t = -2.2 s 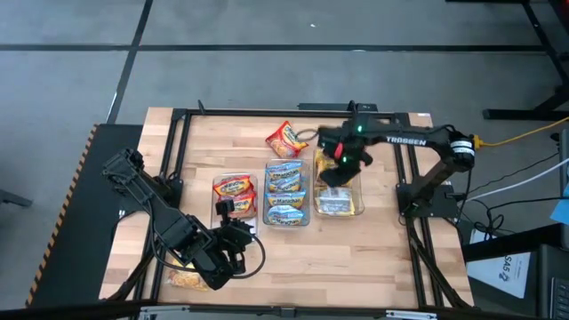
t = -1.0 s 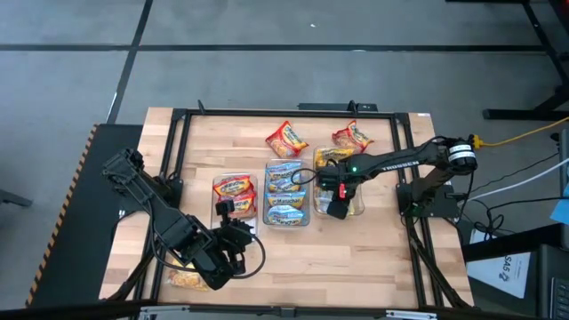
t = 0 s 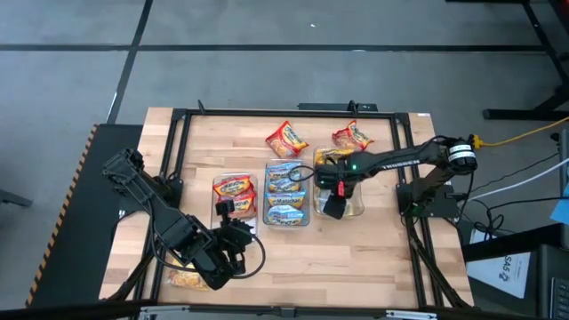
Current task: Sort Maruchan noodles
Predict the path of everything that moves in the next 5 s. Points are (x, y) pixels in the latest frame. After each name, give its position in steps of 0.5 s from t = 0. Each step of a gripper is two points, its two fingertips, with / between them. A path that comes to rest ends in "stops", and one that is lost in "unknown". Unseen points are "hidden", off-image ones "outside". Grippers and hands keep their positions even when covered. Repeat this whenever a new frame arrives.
robot's right gripper: (335, 206)/(337, 201) (332, 215)/(336, 212) (332, 218)/(336, 215) (333, 221)/(337, 218) (334, 220)/(334, 220) (337, 213)/(337, 213) (335, 203)/(335, 202) (329, 220)/(339, 215) (328, 222)/(335, 218) (335, 222)/(335, 222) (338, 209)/(338, 209)

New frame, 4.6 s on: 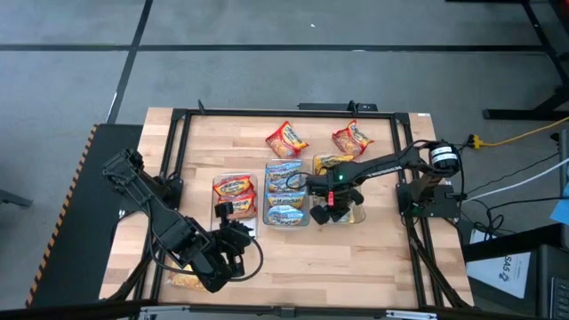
yellow Maruchan noodle packet: (335, 206) (337, 196) (335, 187) (334, 190) (333, 192) (333, 195) stops
robot's left gripper: (254, 231)/(255, 236) (253, 231)/(254, 236) (253, 231)/(254, 237) (254, 230)/(255, 236) (254, 230)/(255, 236) (254, 230)/(255, 235) (227, 229)/(228, 234) (195, 268)/(197, 272) (201, 289)/(204, 292) (203, 285)/(205, 287) (205, 296)/(205, 296)
robot's right gripper: (335, 222)/(335, 222) (340, 200)/(340, 200) (339, 174)/(339, 174) (337, 180)/(337, 180) (336, 180)/(338, 178) (330, 185)/(334, 182) (344, 226)/(345, 221) (336, 267)/(337, 261) (341, 264)/(342, 259) stops

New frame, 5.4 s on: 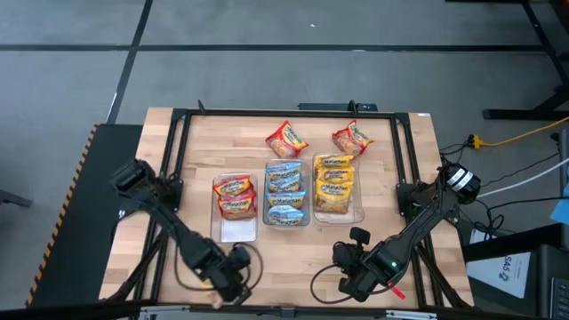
yellow Maruchan noodle packet: (219, 285) (274, 265) (301, 252) (286, 259) (287, 259) (285, 260) stops
robot's left gripper: (239, 284)/(239, 284) (281, 268)/(281, 268) (302, 253)/(302, 253) (297, 262)/(297, 262) (269, 277)/(269, 277) (256, 285)/(256, 285) (255, 279)/(255, 279) (252, 275)/(252, 275) stops
robot's right gripper: (339, 262)/(340, 256) (339, 262)/(340, 256) (335, 257)/(337, 251) (322, 247)/(325, 233) (311, 261)/(315, 248) (303, 262)/(308, 251) (310, 261)/(310, 260) (310, 263)/(311, 260) (310, 266)/(312, 259) (313, 287)/(315, 275) (303, 282)/(306, 271)

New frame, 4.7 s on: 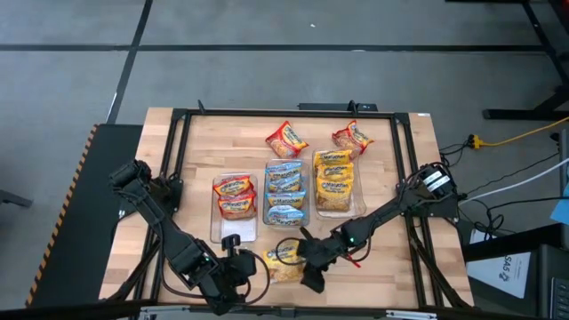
yellow Maruchan noodle packet: (284, 264) (285, 264) (283, 264) (282, 264) (288, 268) (300, 255) (320, 218) (334, 188) (335, 194) (336, 199) (337, 204)
robot's left gripper: (253, 274)/(253, 274) (253, 274)/(253, 274) (254, 273)/(254, 273) (254, 273)/(254, 273) (254, 272)/(254, 272) (255, 270)/(255, 270) (255, 269)/(255, 269) (258, 265)/(258, 265) stops
robot's right gripper: (302, 285)/(304, 274) (308, 282)/(312, 272) (297, 279)/(302, 269) (293, 277)/(297, 269) (298, 280)/(298, 280) (304, 269)/(304, 269) (330, 222)/(330, 222) (346, 196)/(346, 196) (351, 207)/(352, 206) (353, 218)/(356, 210) (363, 154)/(369, 148)

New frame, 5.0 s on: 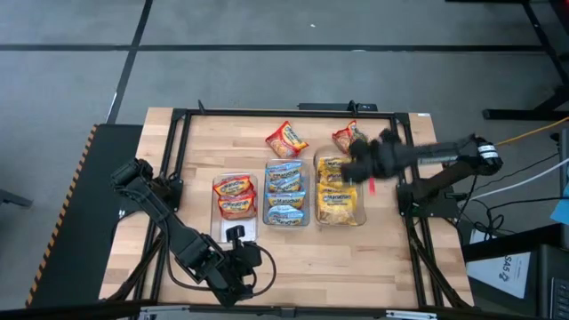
red Maruchan noodle packet: (352, 140) (352, 140) (354, 140) (357, 141) (359, 142) (342, 168) (326, 194) (310, 219) (297, 241) stops
robot's left gripper: (260, 262)/(260, 262) (262, 259)/(262, 259) (263, 257)/(263, 257) (262, 258)/(262, 258) (262, 259)/(262, 259) (262, 259)/(262, 259) (260, 255)/(260, 255) (266, 245)/(266, 245) (273, 241)/(274, 248) (278, 238)/(279, 245) (274, 233)/(276, 240)
robot's right gripper: (363, 154)/(369, 148) (351, 126)/(359, 123) (356, 138)/(370, 135) (355, 143)/(362, 142) (363, 137)/(363, 137) (352, 113)/(352, 113) (327, 161)/(327, 161) (316, 224)/(316, 224) (305, 241)/(305, 241) stops

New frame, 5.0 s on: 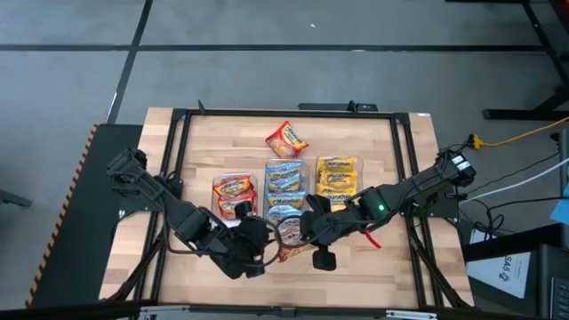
red Maruchan noodle packet: (294, 240) (294, 241) (293, 241) (283, 236) (267, 229) (253, 221) (244, 216) (242, 214) (241, 213) (240, 211) (236, 205)
robot's left gripper: (274, 233)/(276, 240) (280, 233)/(282, 242) (283, 234)/(284, 243) (284, 239)/(284, 239) (274, 235)/(274, 235) (246, 214)/(246, 214) (231, 211)/(231, 211) (227, 209)/(227, 209) (225, 212)/(225, 212) (221, 209)/(221, 209) (228, 194)/(228, 194)
robot's right gripper: (301, 241)/(301, 241) (301, 241)/(301, 241) (300, 242)/(300, 242) (299, 243)/(299, 242) (300, 242)/(299, 232) (307, 241)/(306, 227) stops

